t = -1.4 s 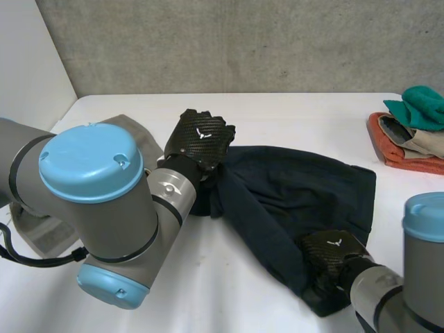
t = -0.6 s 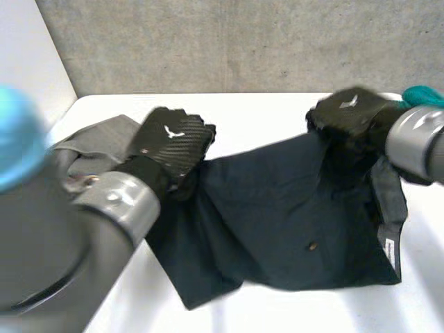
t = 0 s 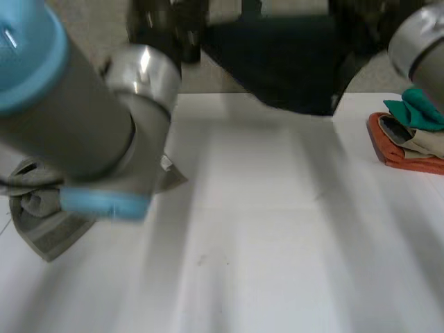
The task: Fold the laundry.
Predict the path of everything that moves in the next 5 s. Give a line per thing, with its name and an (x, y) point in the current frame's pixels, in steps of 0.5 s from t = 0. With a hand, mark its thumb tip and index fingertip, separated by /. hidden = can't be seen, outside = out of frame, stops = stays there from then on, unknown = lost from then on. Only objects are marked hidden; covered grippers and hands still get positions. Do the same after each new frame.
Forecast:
dark navy shorts: (277, 59) (274, 97) (271, 135) (267, 173) (267, 173) (269, 170) (272, 165) (278, 156) (267, 147) (260, 169) (261, 215)
left robot hand: (196, 45)/(202, 21) (197, 97)/(204, 74) (199, 149)/(206, 128) (200, 201)/(207, 182) (195, 205)/(202, 184) (191, 192)/(198, 170) (188, 160)/(194, 139) (183, 95)/(190, 75) (189, 130)/(195, 112) (191, 207)/(199, 187) (194, 240)/(210, 208)
right robot hand: (347, 42)/(336, 17) (342, 102)/(331, 74) (336, 163)/(327, 132) (331, 223)/(323, 189) (333, 206)/(325, 182) (342, 186)/(333, 165) (354, 157)/(344, 135) (361, 98)/(351, 79) (342, 125)/(332, 106) (332, 192)/(322, 173) (341, 255)/(329, 235)

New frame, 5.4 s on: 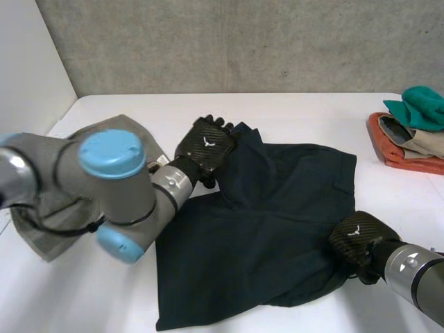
dark navy shorts: (255, 229) (253, 225) (253, 225) (252, 225) (255, 216) (258, 208) (265, 211) (256, 159) (242, 93) (253, 169) (259, 224)
left robot hand: (210, 185)/(237, 136) (210, 169)/(218, 151) (191, 189)/(196, 172) (180, 196)/(189, 170) (165, 287)/(190, 221) (182, 285)/(194, 252) (153, 232)/(166, 200) (157, 164)/(168, 133) (174, 92)/(179, 66) (187, 220)/(195, 199) (180, 293)/(191, 268)
right robot hand: (343, 266)/(331, 244) (343, 266)/(330, 244) (340, 270)/(327, 248) (340, 264)/(327, 241) (350, 230)/(338, 206) (359, 212)/(347, 189) (399, 197)/(382, 171) (387, 144)/(372, 119) (359, 82)/(349, 59) (330, 189)/(320, 171) (353, 260)/(341, 239)

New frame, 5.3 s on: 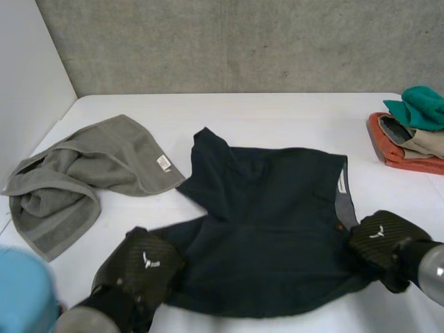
dark navy shorts: (264, 230) (271, 225) (286, 186) (285, 186) (293, 187) (286, 194) (275, 202) (267, 205) (260, 203) (291, 162) (378, 64)
left robot hand: (173, 289)/(184, 264) (187, 207)/(196, 179) (214, 130)/(220, 85) (212, 172)/(221, 123) (191, 186)/(206, 119) (204, 202)/(217, 138) (227, 220)/(236, 166) (234, 197)/(257, 141) (236, 196)/(266, 125) (239, 185)/(268, 113) (250, 170)/(281, 91)
right robot hand: (362, 267)/(350, 243) (375, 223)/(360, 201) (345, 147)/(333, 112) (358, 205)/(346, 176) (308, 185)/(291, 157) (299, 192)/(280, 156) (305, 210)/(284, 164) (308, 221)/(281, 166) (289, 238)/(264, 186) (281, 221)/(264, 179) outside

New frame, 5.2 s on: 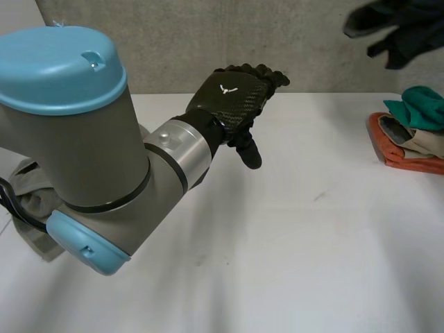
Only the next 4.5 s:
dark navy shorts: (413, 24) (416, 53) (419, 82) (420, 94) stops
grey towel: (89, 179) (89, 179) (89, 179) (89, 179) (89, 179) (218, 183) (268, 192) (281, 197) (275, 190) (267, 180)
left robot hand: (255, 164)/(287, 82) (269, 158)/(309, 63) (284, 152)/(332, 44) (228, 153)/(265, 69) (126, 157)/(137, 124) (242, 170)/(264, 106) (252, 201)/(276, 135) (235, 210)/(254, 164) (227, 173)/(239, 148) (212, 142)/(221, 118)
right robot hand: outside outside outside outside (344, 226)/(311, 169) (366, 208)/(339, 146) (366, 233)/(337, 170) (363, 256)/(331, 194) (355, 257)/(327, 194) (339, 255)/(320, 192)

